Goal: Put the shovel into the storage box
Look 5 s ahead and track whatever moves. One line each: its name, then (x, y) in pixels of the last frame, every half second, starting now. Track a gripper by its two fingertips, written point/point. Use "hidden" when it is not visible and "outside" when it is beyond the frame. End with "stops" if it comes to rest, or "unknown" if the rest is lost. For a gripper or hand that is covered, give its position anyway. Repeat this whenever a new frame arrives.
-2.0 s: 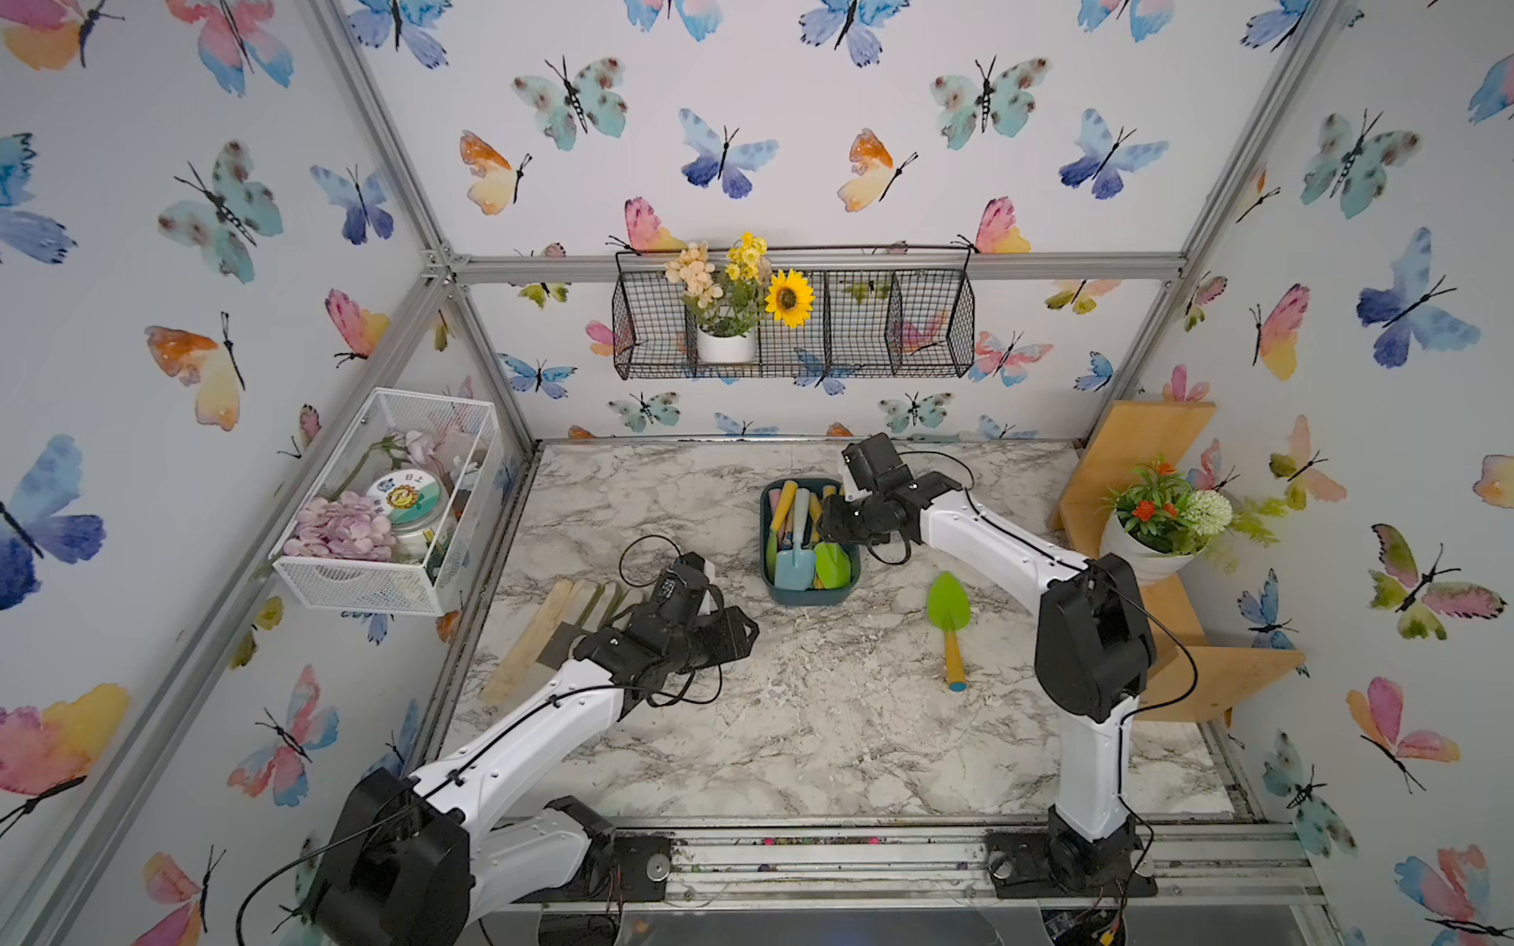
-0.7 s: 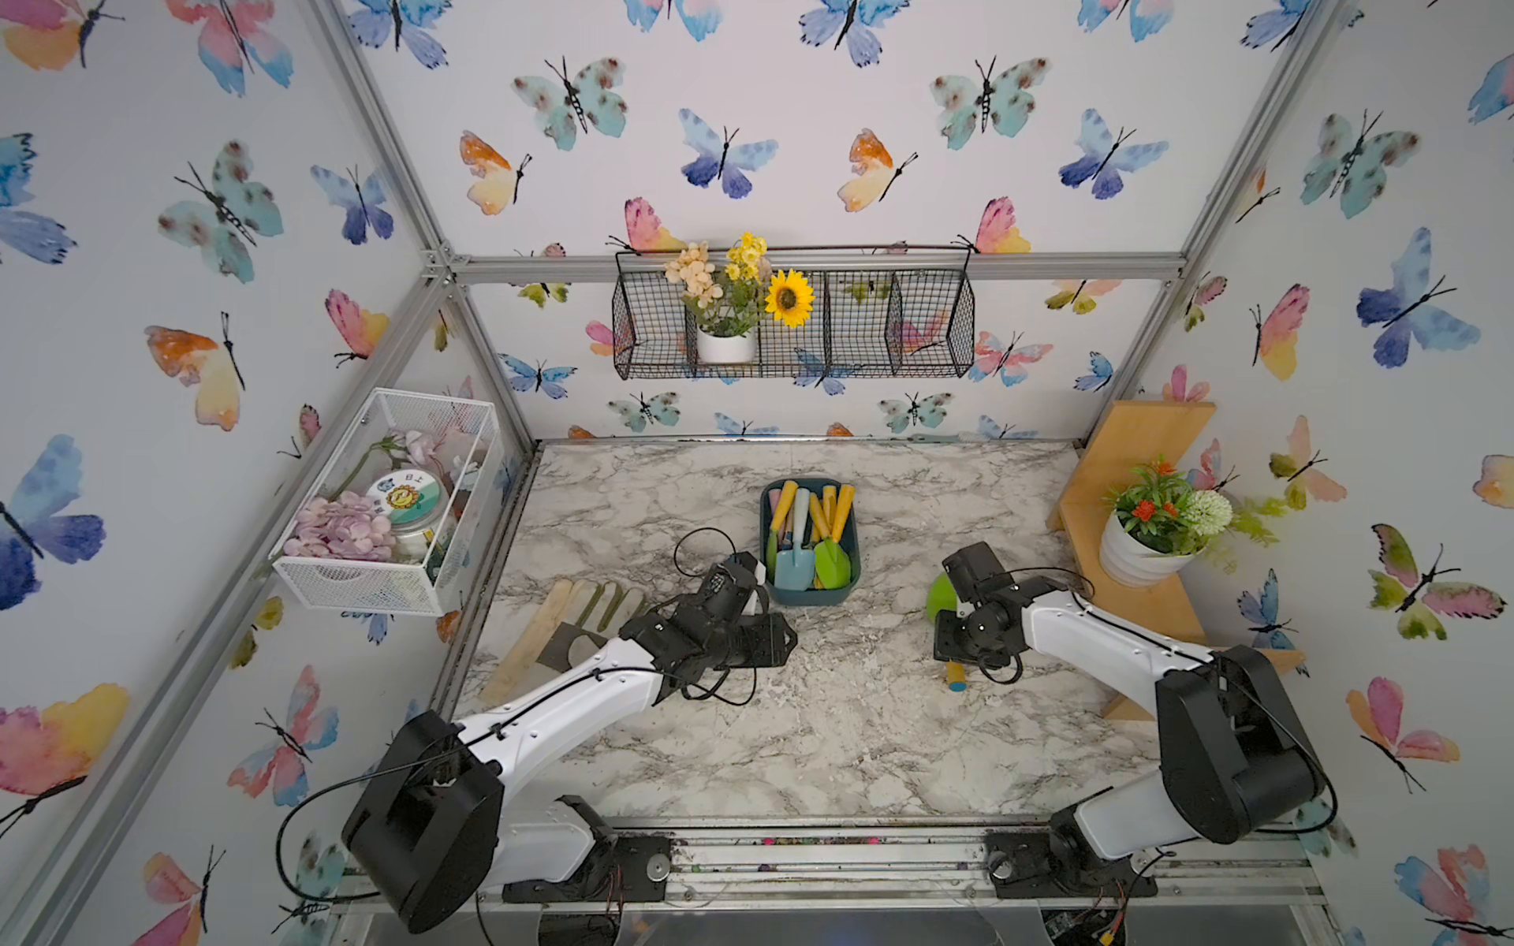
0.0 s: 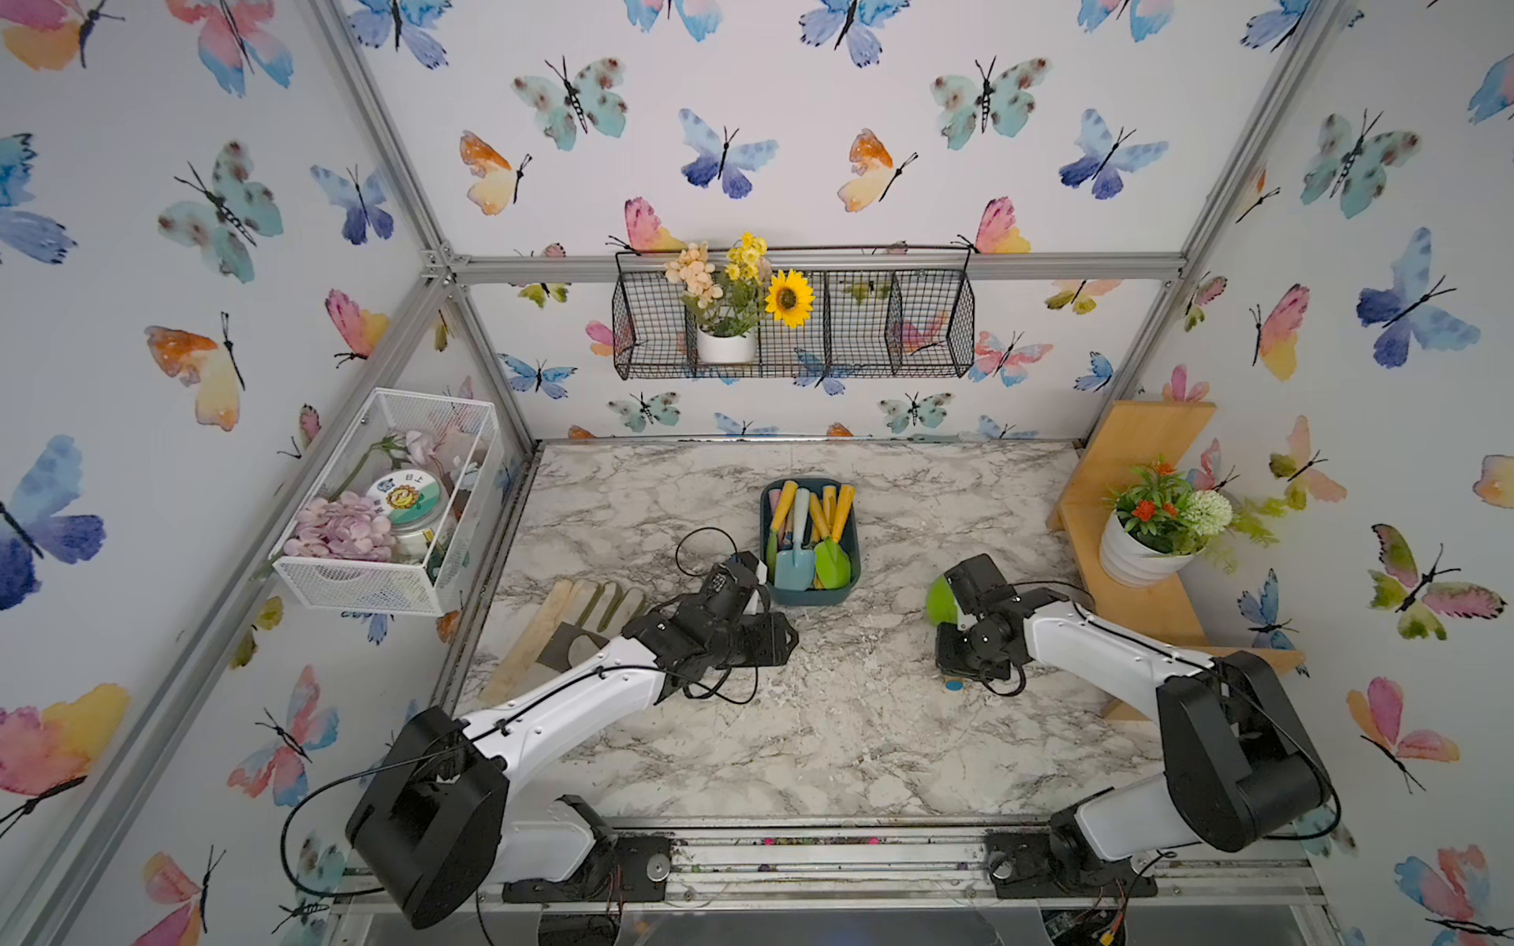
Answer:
green shovel with yellow handle: (949, 627) (930, 587) (861, 570) (812, 592) (793, 604) (778, 615) (774, 605) (754, 594) (737, 575) (735, 564) (738, 559)
left gripper: (797, 643)/(792, 629) (785, 622)/(783, 608) (783, 603)/(785, 587) (763, 585)/(763, 570) (755, 584)/(755, 571) (752, 587)/(752, 575) (745, 584)/(745, 572) (722, 580)/(721, 566) (702, 576)/(700, 558) stops
right gripper: (944, 669)/(960, 667) (930, 636)/(946, 634) (878, 622)/(892, 613) (840, 642)/(853, 631) (828, 652)/(840, 640) (818, 660)/(830, 648) (816, 643)/(826, 629) (786, 611)/(792, 597) (788, 584)/(790, 572) (785, 572)/(785, 553) (782, 565)/(778, 538)

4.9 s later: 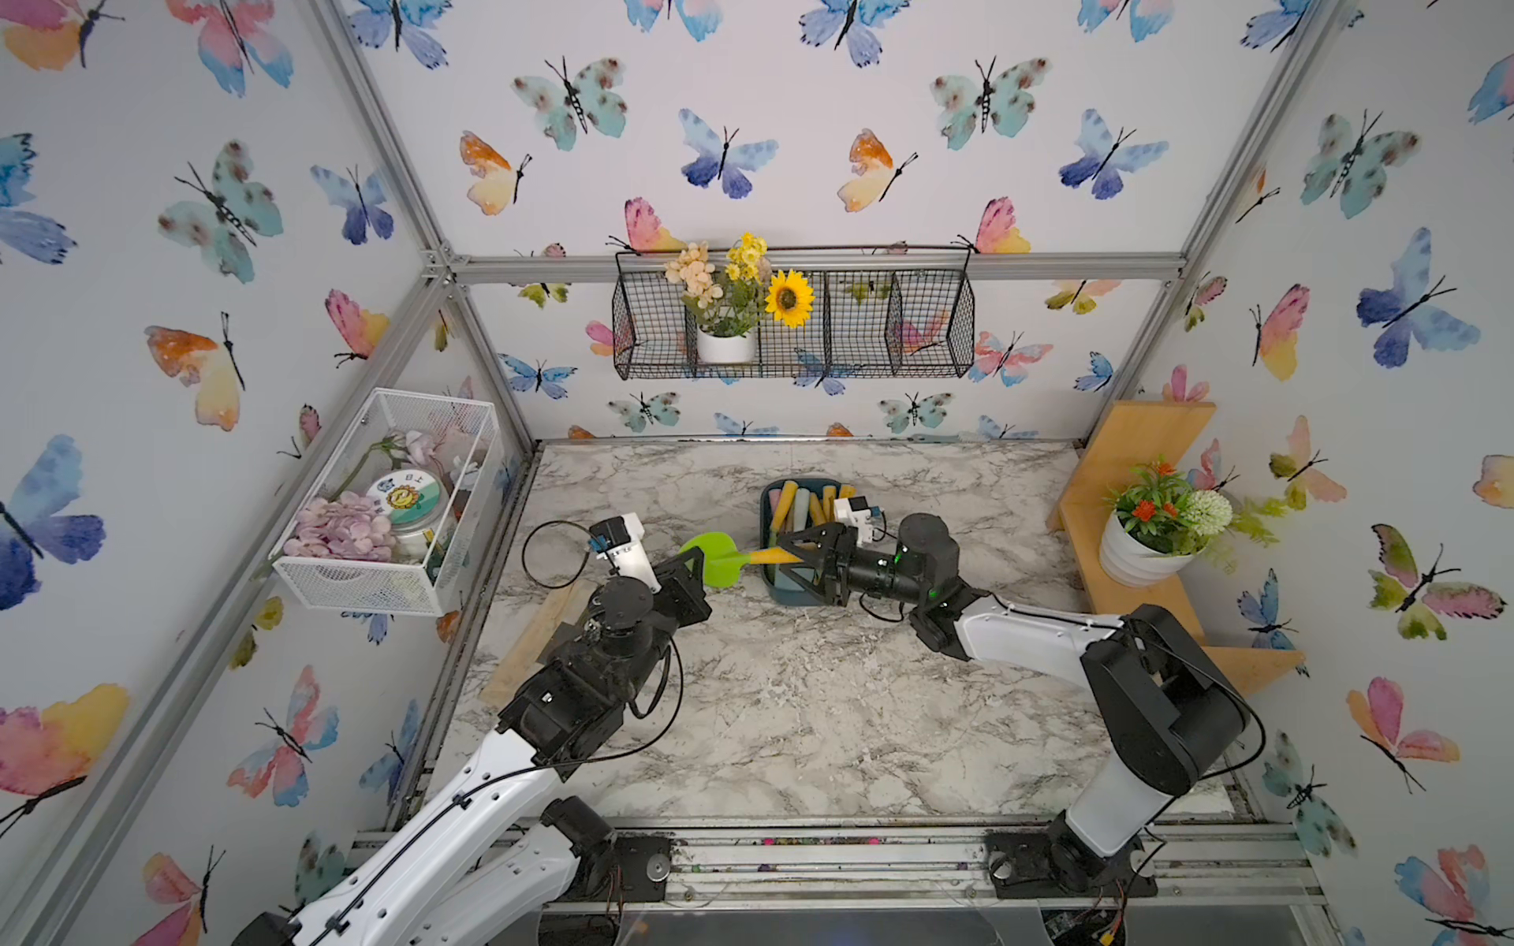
green shovel with yellow handle: (736, 558) (745, 563) (774, 570) (796, 594) (802, 596) (803, 597) (798, 587) (800, 591) (801, 558) (811, 532) (811, 537)
left gripper: (703, 568)/(698, 549) (710, 577)/(705, 558) (724, 582)/(722, 563) (765, 588)/(763, 574) (788, 612)/(786, 602) (792, 621)/(789, 611) (786, 613)/(784, 603) (790, 615)/(788, 605) (774, 613)/(771, 604) (748, 620)/(745, 610) (750, 622)/(748, 613)
right gripper: (781, 565)/(778, 539) (785, 565)/(778, 534) (816, 553)/(807, 527) (826, 553)/(813, 537) (826, 551)/(811, 534) (828, 551)/(813, 534) (829, 552)/(819, 535) (816, 556)/(807, 539) (817, 520)/(805, 507) (828, 492)/(816, 482) (826, 499)/(811, 490)

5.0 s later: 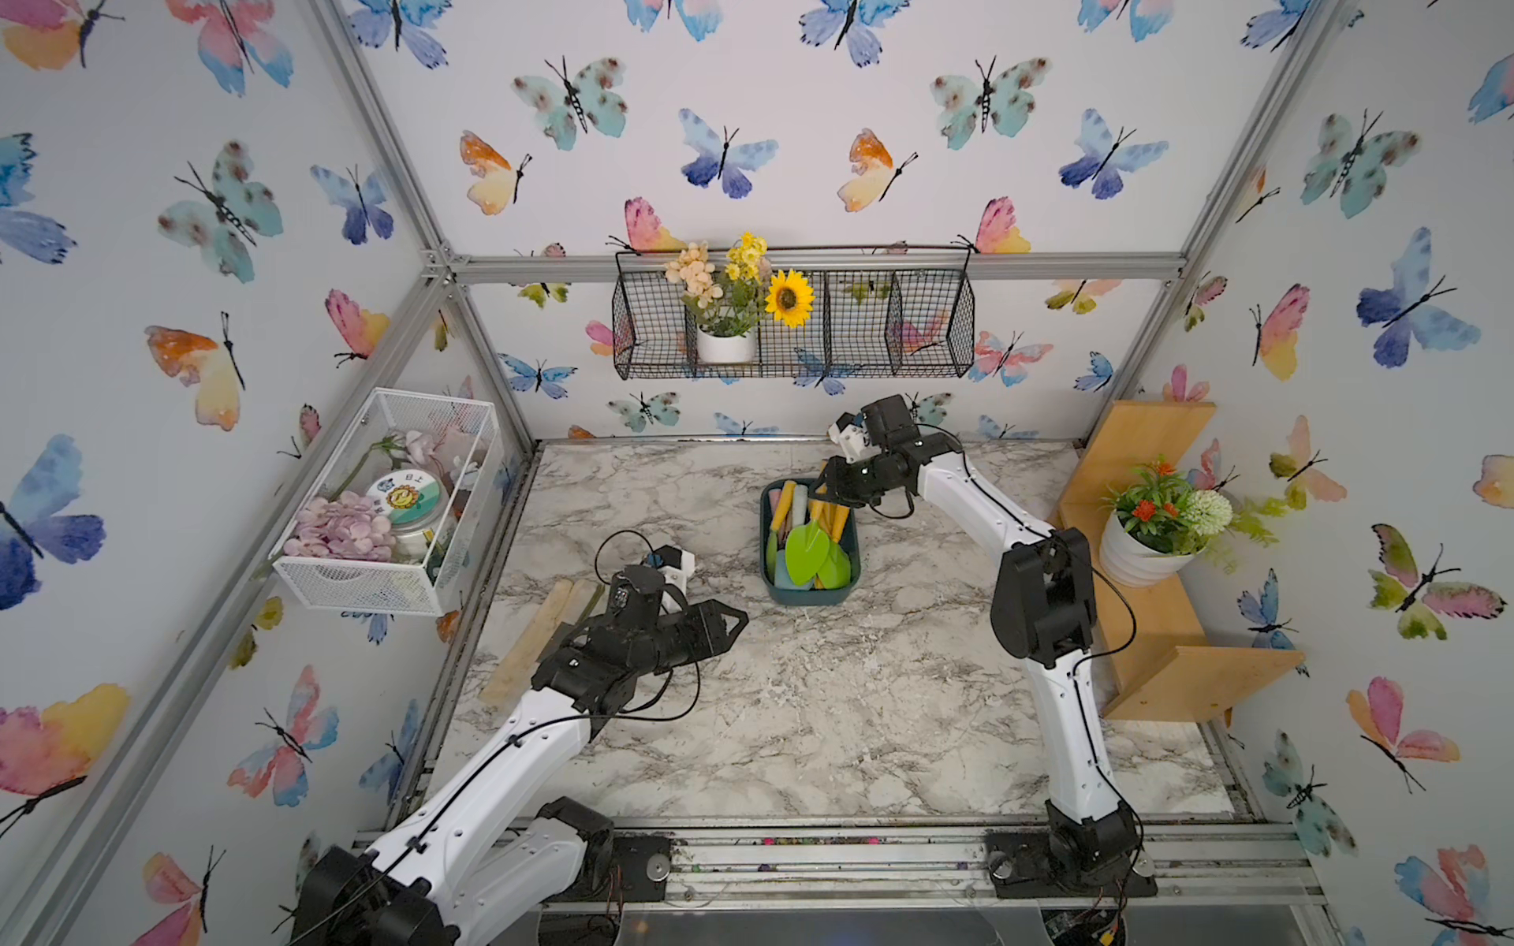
left gripper: (750, 622)/(748, 613) (750, 622)/(748, 613) (750, 622)/(748, 613) (749, 609)/(745, 600) (738, 582)/(733, 570) (699, 582)/(682, 571) (647, 603)/(609, 597) (631, 596)/(574, 595) (632, 582)/(565, 584) stops
right gripper: (826, 499)/(811, 490) (821, 501)/(809, 492) (818, 505)/(804, 494) (825, 503)/(813, 489) (840, 518)/(835, 499) (886, 552)/(897, 536) (951, 588)/(985, 583) (985, 585)/(1038, 587) (993, 570)/(1055, 575) stops

